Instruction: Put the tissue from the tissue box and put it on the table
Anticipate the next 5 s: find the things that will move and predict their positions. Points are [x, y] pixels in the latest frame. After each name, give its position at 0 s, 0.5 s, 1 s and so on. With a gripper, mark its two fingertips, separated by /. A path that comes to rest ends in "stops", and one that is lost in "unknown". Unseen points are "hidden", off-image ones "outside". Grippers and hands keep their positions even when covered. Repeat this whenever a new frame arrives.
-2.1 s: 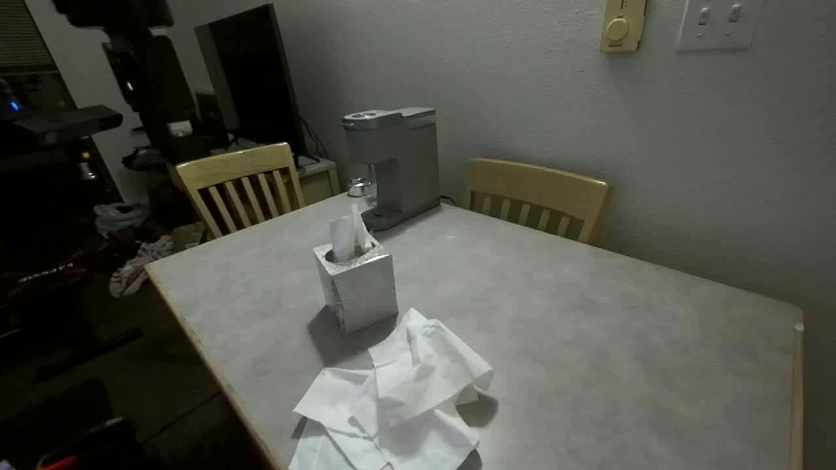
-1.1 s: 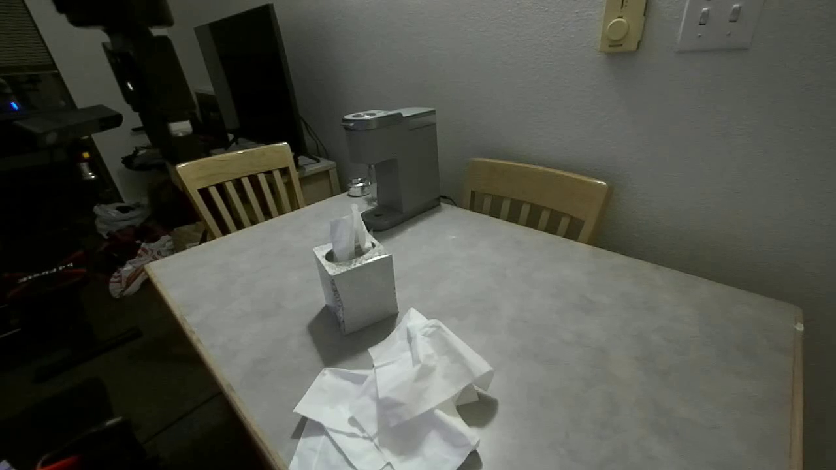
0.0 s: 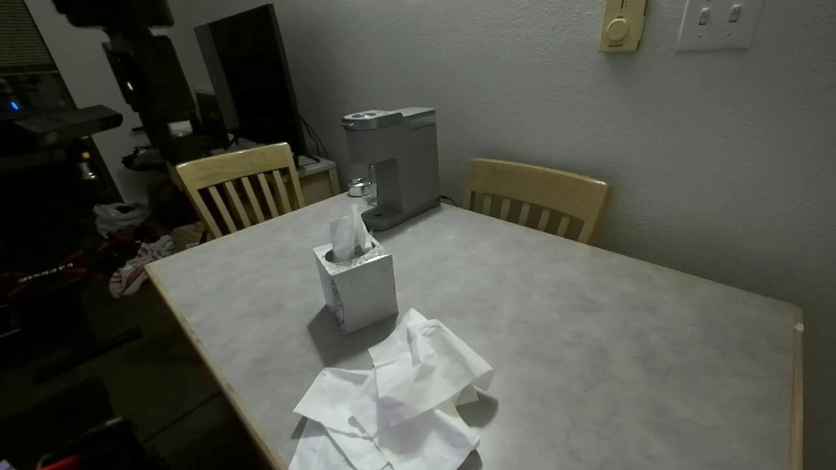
gripper: [189, 157]/[164, 144] [189, 157]/[164, 144] [189, 157]/[164, 144] [189, 157]/[164, 144] [189, 157]/[164, 144] [189, 157]/[164, 144] [213, 142]/[186, 132] [251, 137]/[218, 129] [263, 129]/[228, 123] [319, 138]/[274, 133] [357, 149]/[298, 140]

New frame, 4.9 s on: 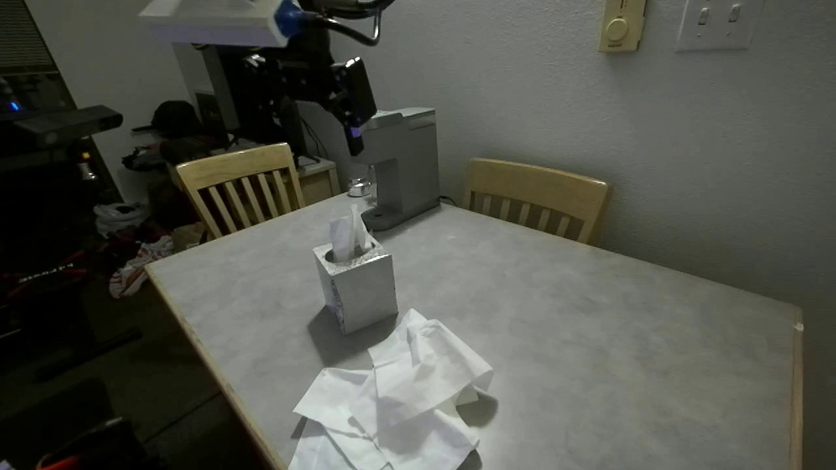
gripper: [355, 150]/[298, 142] [353, 136]/[294, 126] [352, 134]/[292, 124] [334, 179]/[280, 166] [341, 216]/[291, 205] [342, 216]/[293, 206] [357, 220]/[305, 215] [378, 222]/[329, 218] [367, 241]/[324, 228] [383, 236]/[338, 229] [387, 219]/[348, 217]

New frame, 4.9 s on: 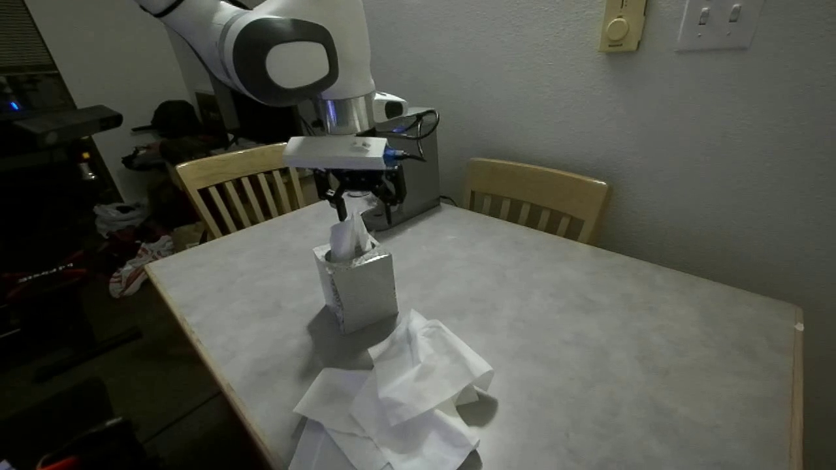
white tissue: [349, 236] [349, 236] [350, 236] [350, 232] [359, 216] [370, 201] [394, 204] [446, 232] [446, 277] [417, 326] [403, 354]
gripper: [389, 221]/[345, 219] [379, 218]/[357, 217] [367, 218]/[366, 218] [363, 212]/[362, 212] [365, 180]/[364, 180] [384, 145]/[383, 145] [426, 142]/[425, 142] [469, 162]/[468, 162] [479, 217]/[478, 217] [397, 261]/[396, 260] [371, 328]/[370, 328]

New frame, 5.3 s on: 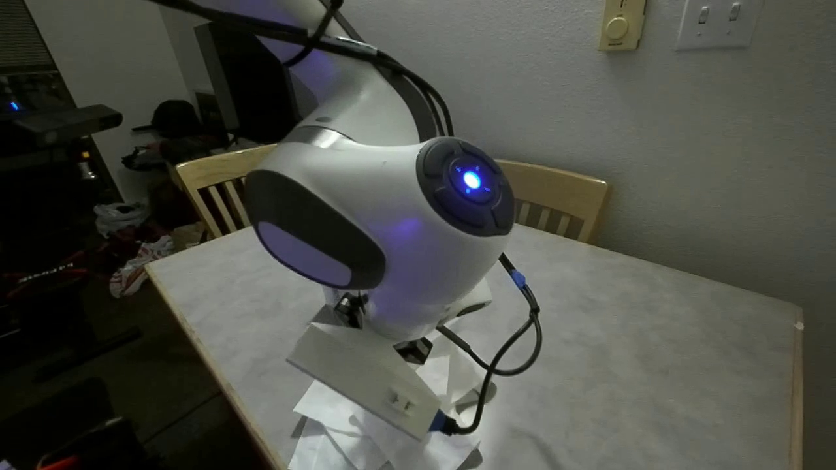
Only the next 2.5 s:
gripper: [372, 350]/[371, 350] [399, 346]/[374, 333] [403, 347]/[369, 329] [420, 343]/[366, 318] [432, 313]/[373, 291] [435, 275]/[374, 256]

